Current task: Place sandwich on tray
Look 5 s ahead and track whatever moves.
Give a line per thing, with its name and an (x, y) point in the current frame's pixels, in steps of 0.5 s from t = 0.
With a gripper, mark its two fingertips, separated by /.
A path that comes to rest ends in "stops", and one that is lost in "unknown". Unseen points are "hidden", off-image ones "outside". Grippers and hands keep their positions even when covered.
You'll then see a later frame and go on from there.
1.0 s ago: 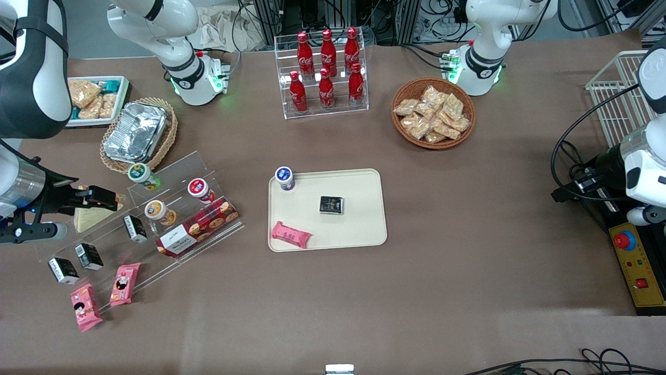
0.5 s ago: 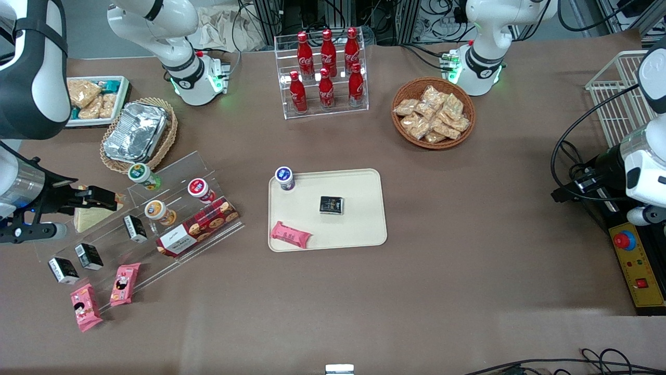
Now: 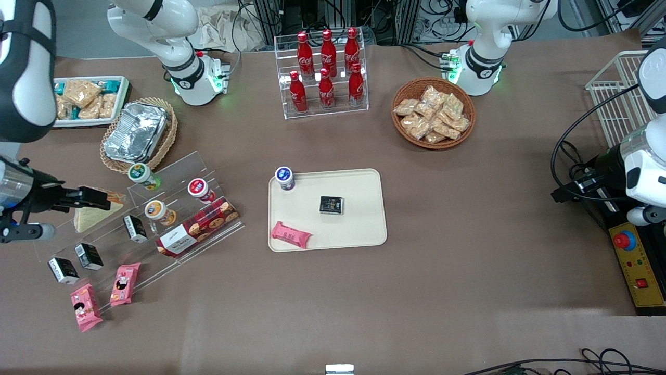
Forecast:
triangular wrapped sandwich: (97, 206) (97, 206) (97, 206) (97, 206) (97, 206) (97, 206) (88, 210) (74, 217) (153, 210) (233, 204) (309, 199)
gripper: (72, 207)/(109, 205) (60, 200)/(93, 203) (47, 177)/(73, 189) (61, 177)/(79, 196) (71, 180)/(85, 203) (81, 184)/(91, 202) (86, 193)/(89, 199) (63, 201)/(67, 203) (79, 206)/(84, 206) (199, 178)/(203, 176) (289, 181)/(292, 178)

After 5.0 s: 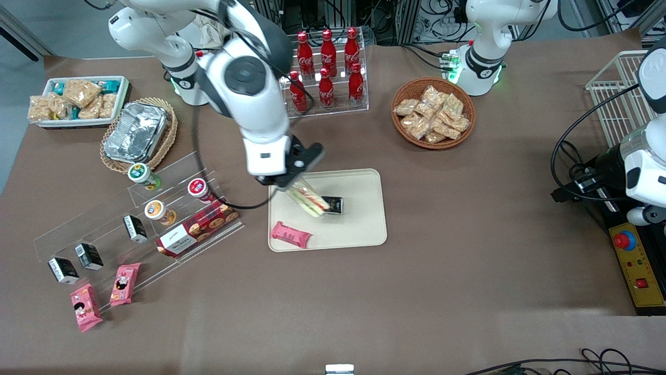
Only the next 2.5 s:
triangular wrapped sandwich: (308, 198) (317, 210) (325, 222) (331, 231) stops
gripper: (285, 180)/(288, 177) (307, 207)/(309, 204) (312, 216)/(314, 213) (318, 217)/(320, 215) (308, 227)/(323, 213) (239, 226)/(270, 208)

